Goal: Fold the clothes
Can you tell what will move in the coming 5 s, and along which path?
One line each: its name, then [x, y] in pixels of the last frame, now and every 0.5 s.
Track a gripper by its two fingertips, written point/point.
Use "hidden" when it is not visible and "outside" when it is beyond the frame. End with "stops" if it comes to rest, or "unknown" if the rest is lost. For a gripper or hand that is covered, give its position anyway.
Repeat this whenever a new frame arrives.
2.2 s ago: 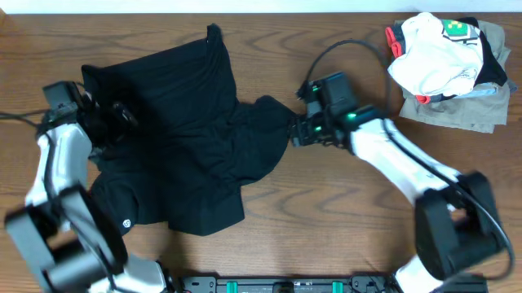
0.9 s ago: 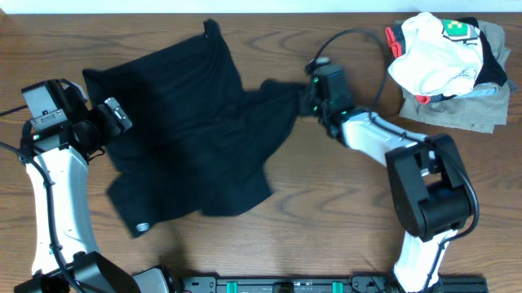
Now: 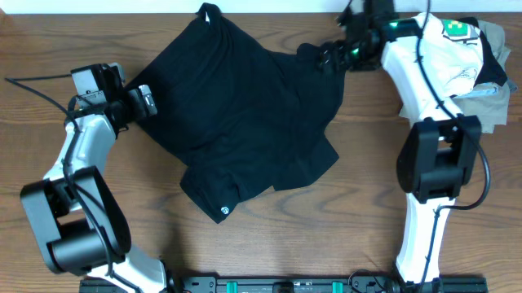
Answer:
black t-shirt: [241, 113] [241, 113] [241, 113] [241, 112] [240, 108] [246, 100] [250, 95] [249, 96] [248, 97] [248, 99] [250, 104]
robot's left gripper: [117, 106]/[151, 96] [121, 105]/[151, 104] [129, 104]/[130, 104] [118, 101]/[119, 101] [108, 97]/[109, 97] [122, 129]/[122, 129] [134, 147]/[134, 146] [137, 157]/[138, 157] [129, 159]/[141, 152] stops
robot's right gripper: [311, 69]/[341, 68] [282, 104]/[303, 98] [284, 140]/[293, 137] [294, 164]/[294, 164] [301, 150]/[303, 150] [323, 106]/[329, 105] [343, 90]/[364, 90] [324, 115]/[346, 115] [295, 161]/[314, 157] [305, 170]/[320, 167] [326, 189]/[341, 187]

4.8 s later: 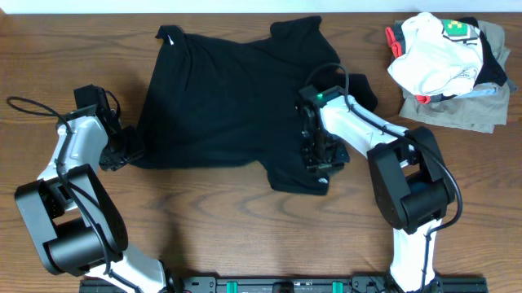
black t-shirt: [249, 102] [252, 107] [251, 107] [250, 107] [250, 107] [246, 108] [237, 109] [227, 109] [221, 110] stops
robot's left gripper: [127, 160]/[139, 154] [126, 162]/[139, 156] [128, 169]/[140, 164] [118, 152]/[128, 146] [161, 89]/[175, 90] [176, 103]/[189, 105] [149, 105]/[162, 106] [123, 112]/[143, 111] [106, 149]/[133, 139] [78, 181]/[100, 164] [100, 177]/[120, 164]
robot's right gripper: [316, 178]/[329, 176] [329, 195]/[344, 192] [315, 163]/[338, 160] [323, 139]/[348, 138] [321, 137]/[347, 135] [321, 137]/[347, 135] [321, 137]/[347, 135] [320, 135]/[346, 133] [301, 151]/[327, 146] [293, 166]/[318, 159] [294, 167]/[318, 160]

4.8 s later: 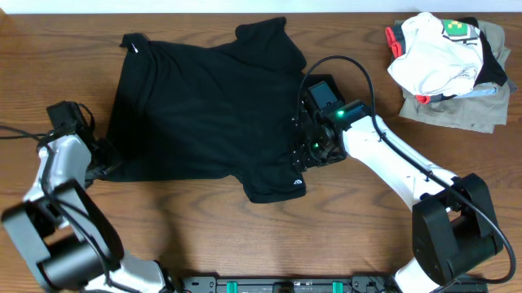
black t-shirt: [221, 110] [221, 110] [221, 110] [221, 110] [221, 110] [221, 110] [222, 110] [222, 110] [223, 110] [223, 111] [241, 115]
robot's left gripper: [94, 177]/[114, 163] [112, 171]/[118, 167] [117, 170]/[118, 169] stops
robot's right gripper: [293, 165]/[318, 159] [294, 168]/[319, 161] [297, 176]/[322, 169] [284, 189]/[301, 180] [290, 187]/[307, 179] [300, 183]/[320, 176] [305, 179]/[324, 173] [302, 181]/[318, 176] [308, 181]/[308, 181] [335, 155]/[335, 155] [372, 148]/[372, 148]

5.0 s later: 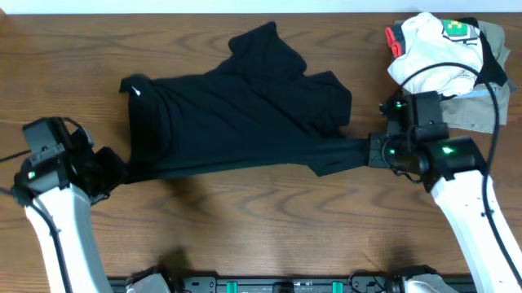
robot's left gripper: [117, 173]/[118, 172] [113, 169]/[114, 168] [118, 160]/[119, 160] [134, 146]/[135, 145] [118, 154]/[149, 135] [90, 112]/[128, 93] [115, 103]/[148, 88] [126, 98]/[154, 87] [137, 98]/[158, 91] [130, 99]/[149, 92] [136, 98]/[141, 96]
robot's right gripper: [372, 148]/[372, 148] [365, 117]/[365, 117] [347, 104]/[347, 104] [335, 105]/[335, 105] [321, 104]/[352, 101] [311, 64]/[348, 49] [304, 57]/[340, 39] [298, 61]/[332, 44] [288, 67]/[320, 49] [287, 71]/[318, 54] [287, 70]/[317, 54]

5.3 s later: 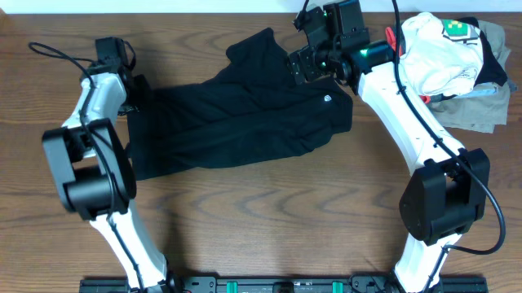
black t-shirt: [238, 117] [238, 117] [238, 117] [238, 117] [238, 117] [238, 117] [238, 117] [239, 116] [241, 119] [244, 125] [247, 128]
robot's left gripper: [137, 100]/[138, 100] [129, 105]/[130, 105] [137, 109]/[138, 109] [146, 105]/[147, 105] [146, 105]/[147, 105] [146, 105]/[147, 105] [146, 100]/[146, 100] [129, 100]/[130, 100] [117, 99]/[118, 99] [122, 119]/[123, 119] [128, 143]/[128, 143]
robot's right gripper: [286, 62]/[315, 46] [279, 39]/[307, 23] [259, 26]/[284, 14] [253, 42]/[276, 33] [255, 42]/[275, 35] [265, 39]/[269, 38] [275, 41]/[275, 41] [300, 17]/[300, 17] [324, 49]/[324, 49] [330, 76]/[330, 76] [336, 110]/[336, 110]

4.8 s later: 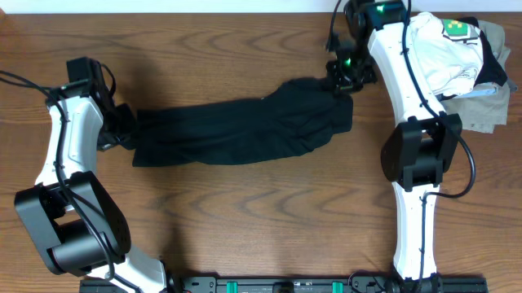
black t-shirt: [247, 128] [247, 129] [247, 129] [247, 129] [247, 129] [251, 128] [231, 130] [220, 130] [238, 125] [243, 124] [243, 125]
robot's left gripper: [125, 138]/[126, 138] [112, 153]/[143, 138] [106, 135]/[141, 121] [120, 136]/[155, 132] [134, 142]/[164, 140] [173, 139]/[176, 139] [142, 143]/[143, 142] [130, 136]/[132, 135] [192, 112]/[194, 112] [202, 116]/[235, 111] [190, 121]/[225, 116]
robot's right gripper: [335, 98]/[335, 98] [333, 111]/[347, 109] [333, 104]/[365, 99] [333, 98]/[365, 92] [333, 98]/[365, 92] [333, 98]/[365, 92] [333, 99]/[365, 94] [333, 99]/[365, 94] stops

